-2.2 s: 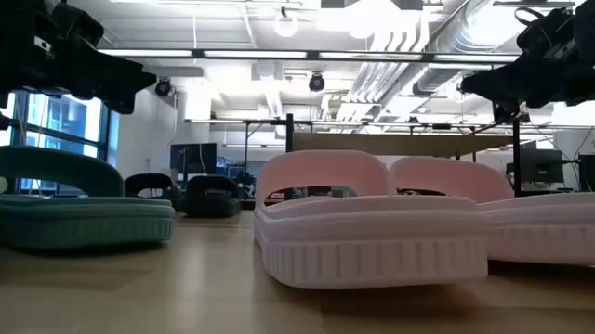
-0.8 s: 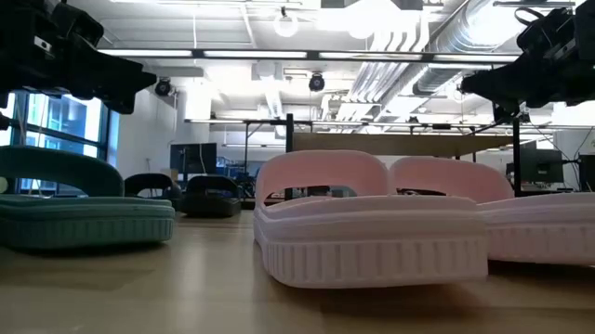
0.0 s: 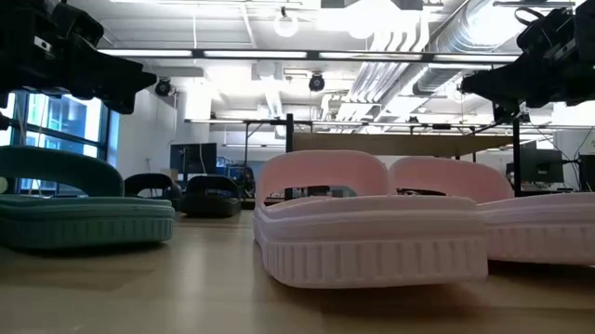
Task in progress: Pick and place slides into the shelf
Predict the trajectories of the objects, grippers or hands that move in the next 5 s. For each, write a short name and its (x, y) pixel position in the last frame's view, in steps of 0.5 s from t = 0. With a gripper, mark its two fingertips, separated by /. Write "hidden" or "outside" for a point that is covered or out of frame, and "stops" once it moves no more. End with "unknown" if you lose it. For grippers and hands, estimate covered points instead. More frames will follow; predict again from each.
robot's left gripper: (155, 79)/(145, 71) (156, 77)/(145, 69) (155, 74)/(146, 58) (146, 50)/(133, 31) (144, 50)/(130, 32) (139, 7)/outside (157, 55)/(148, 42) (149, 57)/(137, 44) (146, 55)/(133, 41) stops
robot's right gripper: (463, 84)/(463, 84) (463, 84)/(463, 84) outside outside outside outside outside (454, 56)/(441, 55) (446, 122)/(434, 109) (465, 173)/(454, 155) (444, 191)/(437, 172)

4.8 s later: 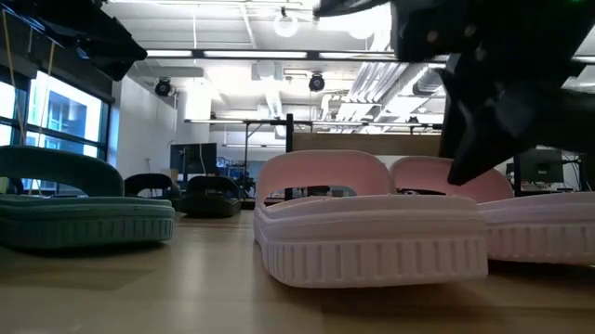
pink slide sandal: (509, 212) (511, 207) (451, 109) (374, 11) (401, 22) (446, 68) (472, 103) (469, 115) (467, 118) stops
robot's right gripper: (449, 181)/(442, 163) (446, 186)/(445, 182) (434, 83)/(434, 83) outside (392, 30)/(392, 30) (446, 73)/(446, 73) (456, 99)/(456, 99) (462, 108)/(462, 108) (450, 121)/(450, 121) (452, 121)/(452, 121) (455, 122)/(455, 122)

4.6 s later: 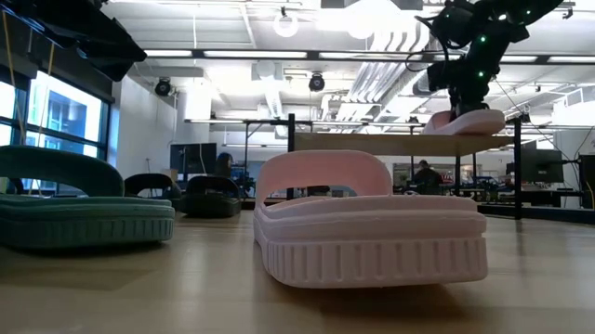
robot's right gripper: (452, 121)/(452, 121) (456, 119)/(456, 119) (455, 119)/(455, 119) (456, 123)/(455, 120) (459, 127)/(457, 120) (467, 111)/(467, 107) outside outside outside (332, 20)/(326, 19) (350, 168)/(342, 151)

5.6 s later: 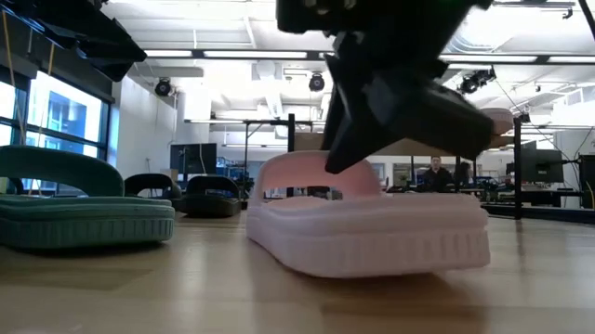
pink slide sandal: (363, 219) (374, 191) hidden hidden (408, 61) (416, 103) (416, 117) (417, 119) stops
robot's right gripper: (328, 166)/(325, 151) (328, 165)/(328, 164) outside outside (403, 58)/(403, 58) (412, 98)/(412, 98) (416, 110)/(416, 110) (415, 111)/(415, 111) (412, 118)/(412, 118) (415, 119)/(415, 119) (417, 116)/(417, 116)

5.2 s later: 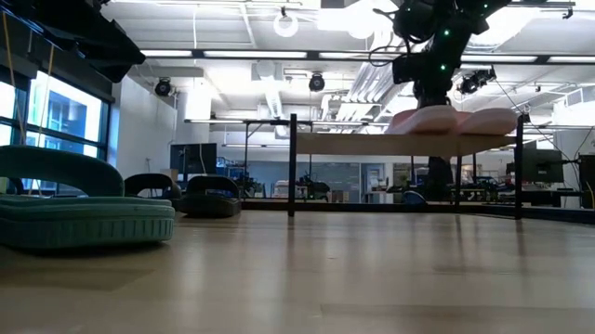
robot's left gripper: (144, 59)/(130, 46) (144, 59)/(131, 46) (144, 59)/(130, 46) (144, 59)/(131, 46) (144, 59)/(131, 46) (144, 59)/(131, 46) (129, 45)/(110, 28) (142, 39)/(125, 25) outside outside outside
robot's right gripper: (419, 117)/(419, 117) (420, 119)/(420, 119) (420, 123)/(419, 119) (419, 126)/(419, 119) (424, 115)/(425, 110) (433, 91)/(434, 88) (435, 13)/(433, 18) outside (487, 37)/(487, 37) (493, 55)/(493, 55) (493, 56)/(493, 56)

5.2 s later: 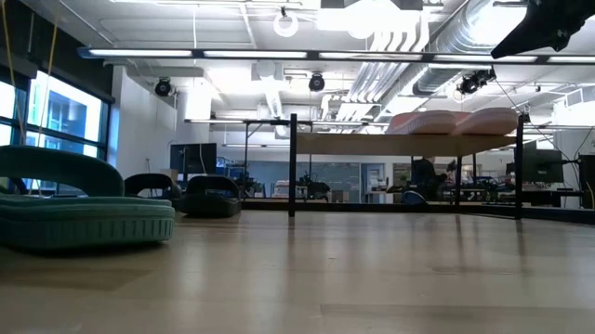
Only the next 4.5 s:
green slide sandal: (74, 204) (74, 204) (74, 204) (74, 204) (73, 204) (71, 204) (75, 204) (84, 204) (92, 203) (97, 203)
green slide sandal: hidden hidden hidden hidden hidden hidden hidden hidden (9, 88) (46, 51)

